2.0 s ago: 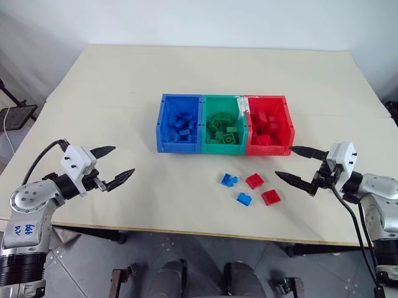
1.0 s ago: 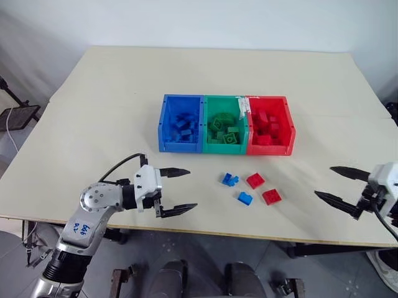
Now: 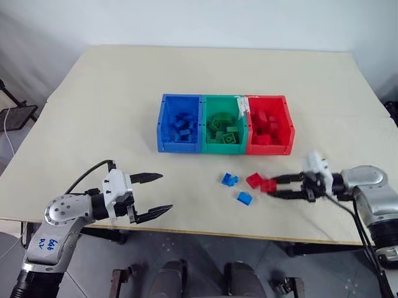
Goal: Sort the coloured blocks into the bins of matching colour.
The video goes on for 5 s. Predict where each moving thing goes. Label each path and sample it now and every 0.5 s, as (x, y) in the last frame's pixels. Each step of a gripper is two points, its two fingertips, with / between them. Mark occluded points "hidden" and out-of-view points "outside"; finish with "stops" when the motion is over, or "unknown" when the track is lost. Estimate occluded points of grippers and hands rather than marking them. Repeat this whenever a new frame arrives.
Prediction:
red block: (268, 186) (261, 114) (260, 116) (260, 116) (260, 115) (262, 116) (265, 116) (265, 115) (271, 115) (264, 115) (269, 115)
red block: (254, 181) (257, 181) (255, 181) (253, 180) (252, 179) (251, 178) (256, 172) (277, 93) (272, 120) (265, 119) (270, 120)
left gripper: (164, 176)/(173, 205) (159, 156)/(173, 185) (161, 154)/(174, 182) (169, 159)/(179, 188) (177, 164)/(184, 193) (167, 166)/(177, 195) (160, 163)/(173, 191) (169, 150)/(184, 175) (165, 152)/(180, 178) (179, 162)/(187, 191) (155, 175)/(166, 202)
right gripper: (269, 179)/(267, 193) (264, 112)/(256, 120) (271, 129)/(262, 142) (282, 149)/(273, 168) (292, 168)/(284, 194) (269, 170)/(265, 188) (261, 166)/(259, 180) (283, 94)/(273, 102) (303, 129)/(289, 150) (318, 180)/(308, 206) (250, 193)/(247, 220)

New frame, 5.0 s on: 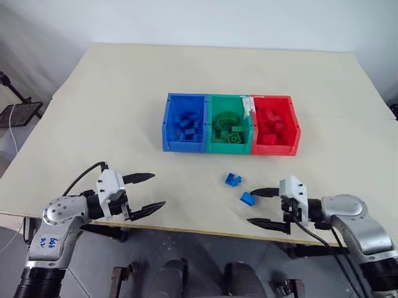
red block: (269, 115) (268, 115) (261, 114) (261, 114) (262, 113) (262, 113) (267, 115) (263, 114) (260, 113) hidden hidden
red block: (270, 120) (269, 120) (262, 119) (262, 118) (262, 117) (262, 118) (267, 119) (264, 118) (261, 117) hidden hidden
wide blue block: (248, 199) (246, 199) (187, 128) (177, 122) stops
small blue block: (236, 181) (235, 181) (230, 180) (230, 180) (231, 180) (231, 180) (234, 180) (231, 178) (223, 151) (184, 110) (182, 128)
left gripper: (155, 175)/(166, 202) (159, 170)/(170, 198) (130, 173)/(150, 194) (129, 167)/(150, 188) (155, 154)/(170, 180) (157, 159)/(171, 185) (145, 163)/(161, 189) (143, 163)/(160, 188) (134, 160)/(155, 181) (121, 161)/(144, 179) (134, 155)/(156, 175)
right gripper: (250, 193)/(247, 220) (244, 194)/(241, 207) (189, 124)/(182, 134) (195, 107)/(178, 124) (272, 155)/(261, 181) (262, 162)/(254, 187) (236, 173)/(231, 193) (229, 173)/(227, 183) (223, 146)/(219, 155) (194, 103)/(185, 114) (236, 122)/(223, 145)

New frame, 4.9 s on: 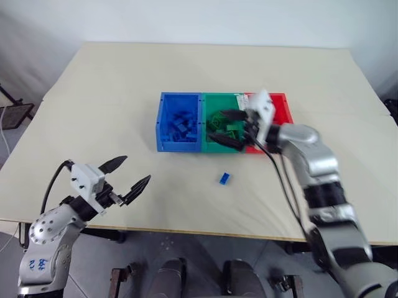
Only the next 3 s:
small blue block: (225, 178) (225, 178) (223, 178) (223, 178) (203, 158) (175, 120) (177, 123)
left gripper: (127, 156)/(150, 175) (159, 150)/(176, 173) (154, 158)/(169, 180) (149, 166)/(165, 191) (134, 163)/(155, 184) (116, 167)/(142, 183) (124, 163)/(145, 183)
right gripper: (220, 112)/(207, 135) (302, 161)/(289, 185) (251, 168)/(246, 192) (224, 168)/(218, 186) (204, 152)/(199, 163) (178, 108)/(166, 122) (250, 136)/(239, 161)

